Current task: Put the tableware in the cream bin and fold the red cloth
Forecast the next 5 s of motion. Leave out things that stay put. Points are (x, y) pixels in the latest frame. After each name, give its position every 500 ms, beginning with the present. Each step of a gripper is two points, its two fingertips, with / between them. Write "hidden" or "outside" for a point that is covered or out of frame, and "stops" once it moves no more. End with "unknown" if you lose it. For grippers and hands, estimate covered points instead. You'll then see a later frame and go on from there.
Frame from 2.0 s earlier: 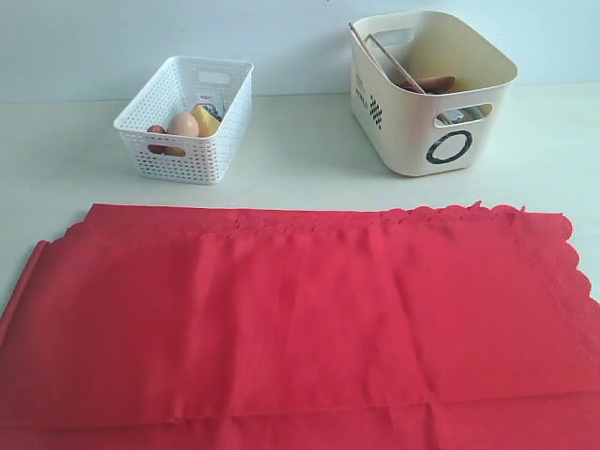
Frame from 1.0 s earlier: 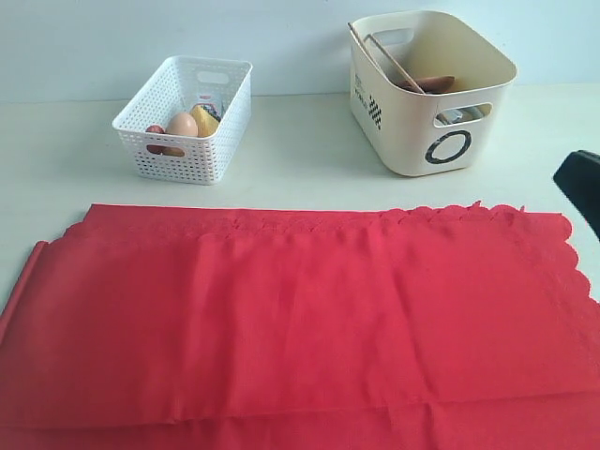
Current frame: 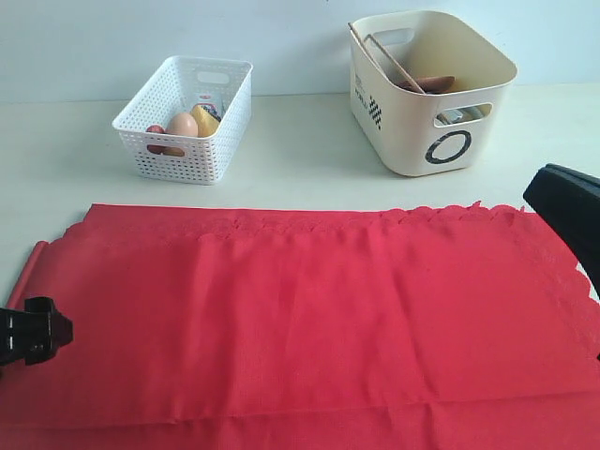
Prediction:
red cloth: (302, 330) (302, 330) (298, 326) (237, 316) (199, 311) (187, 311) (197, 305) (211, 302) (263, 325) (287, 334) (306, 334)
robot's left gripper: outside/(67, 331) (4, 335)/(85, 332) (55, 311)/(59, 311) outside outside outside outside (77, 186)/(81, 188) (266, 300)/(269, 303) (312, 314)/(316, 316) (345, 284)/(433, 339)
robot's right gripper: (528, 183)/(529, 183) (528, 183)/(529, 183) (460, 241)/(461, 240) (299, 398)/(299, 398) outside outside (22, 411)/(22, 411) (255, 327)/(256, 327) (334, 332)/(335, 332) (477, 218)/(477, 218) (510, 186)/(511, 186)

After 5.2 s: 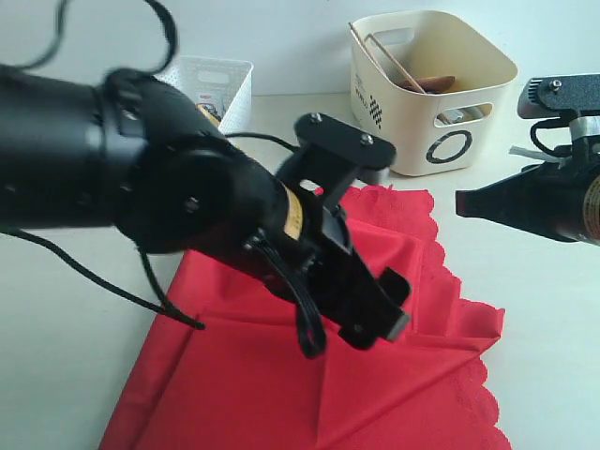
red cloth: (314, 334) (314, 334) (314, 334) (315, 333) (317, 333) (318, 332) (321, 330) (323, 329) (398, 322) (480, 315) (520, 288)
robot's left gripper: (314, 263)/(396, 324) (178, 342)/(180, 342) (198, 380)/(199, 381) (285, 399)/(286, 400) (233, 325)/(234, 326) (245, 275)/(246, 276) (180, 230)/(181, 230) (122, 166)/(123, 166) (123, 159)/(124, 160) stops
robot's right gripper: (509, 189)/(510, 189) (478, 200)/(478, 200) (466, 203)/(466, 203) (466, 203)/(467, 203) (402, 247)/(402, 247) (332, 275)/(332, 275) (332, 284)/(332, 284) (329, 283)/(329, 283) (426, 275)/(427, 275) (454, 239)/(454, 239) (487, 248)/(487, 248)

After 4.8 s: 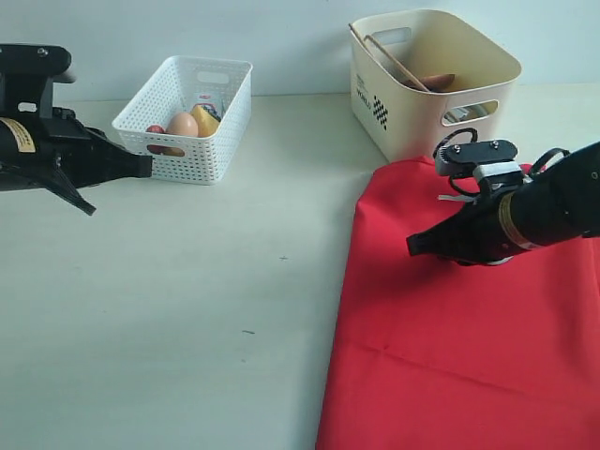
red cloth: (480, 313) (579, 249) (576, 208) (573, 168) (572, 159) (563, 161) (561, 161) (555, 158) (534, 156) (533, 161) (529, 166)
cream bin: (432, 91) (435, 91) (435, 91) (435, 91) (434, 92) (377, 95) (356, 97) stops
robot's left gripper: (125, 157)/(125, 157) (125, 156)/(126, 157) (125, 157)/(126, 157) (127, 153)/(128, 154) (94, 160)/(95, 160) (97, 166)/(98, 166) (97, 168)/(98, 168) (97, 170)/(98, 170) stops
robot's right gripper: (443, 263)/(443, 263) outside outside (584, 143)/(584, 143) (552, 112)/(552, 112) (456, 91)/(456, 91) (522, 74)/(522, 74) (574, 132)/(575, 132) (470, 115)/(470, 115) (559, 100)/(559, 100) (565, 192)/(565, 192)

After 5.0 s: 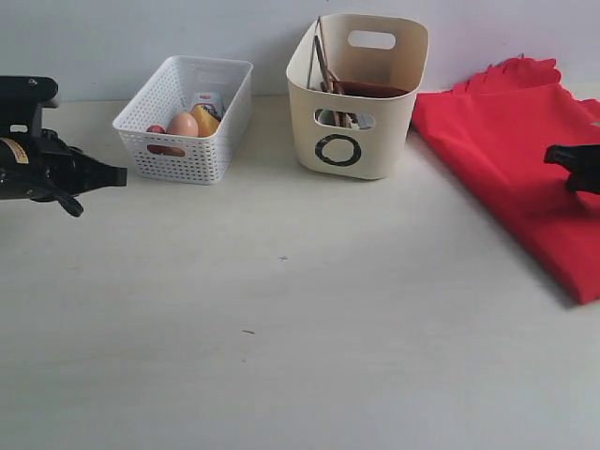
red cloth: (529, 166) (514, 168) stops
robot's left gripper: (96, 173)/(97, 173) (95, 175)/(96, 175) (96, 171)/(97, 171) (52, 100)/(53, 100) outside outside outside outside outside stops
robot's right gripper: (565, 192)/(565, 192) (495, 165)/(496, 165) (474, 134)/(474, 134) (583, 62)/(583, 62) outside outside outside outside outside outside outside

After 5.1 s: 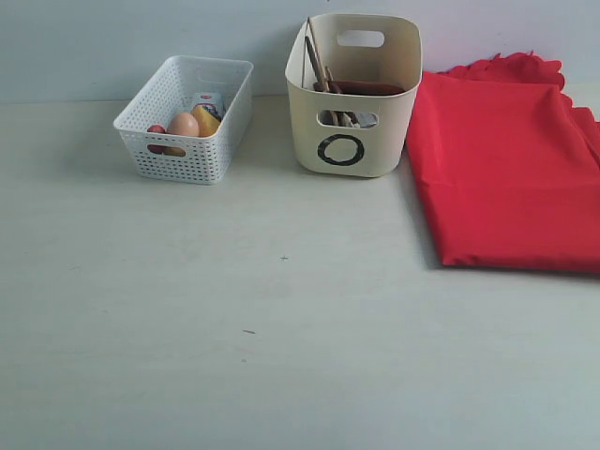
robot's right gripper: outside outside (556, 246)/(557, 246) outside outside outside outside outside outside stops

